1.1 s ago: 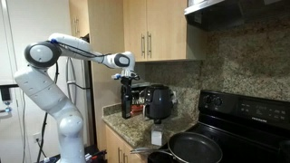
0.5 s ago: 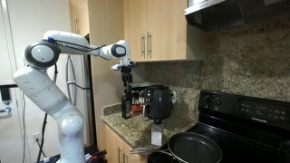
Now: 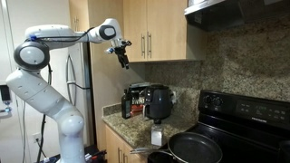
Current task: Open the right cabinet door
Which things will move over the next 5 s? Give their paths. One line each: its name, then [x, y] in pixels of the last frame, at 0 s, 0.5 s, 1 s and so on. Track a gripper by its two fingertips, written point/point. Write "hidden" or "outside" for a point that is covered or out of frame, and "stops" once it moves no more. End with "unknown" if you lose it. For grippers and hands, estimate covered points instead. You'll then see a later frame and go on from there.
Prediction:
wooden cabinet door with metal handle: [166, 30] [166, 30] [166, 30] [166, 30] [166, 30] [166, 30] [166, 30] [165, 30] [163, 30] [161, 30] [160, 30]
gripper: [128, 69]/[124, 68] [132, 50]/[127, 51] [137, 47]/[132, 49] [153, 48]/[148, 49] [153, 45]/[150, 47] [152, 46]/[150, 47] [150, 47]/[150, 47] [147, 47]/[146, 47] [144, 46]/[143, 46] [140, 45]/[140, 45] [141, 45]/[141, 46]

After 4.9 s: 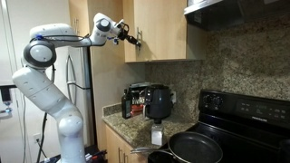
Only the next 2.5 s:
gripper: [141, 45]/[140, 46] [140, 44]/[139, 44] [136, 42]/[136, 43] [136, 42]/[135, 42] [132, 32]/[132, 33] [132, 8]/[133, 11]

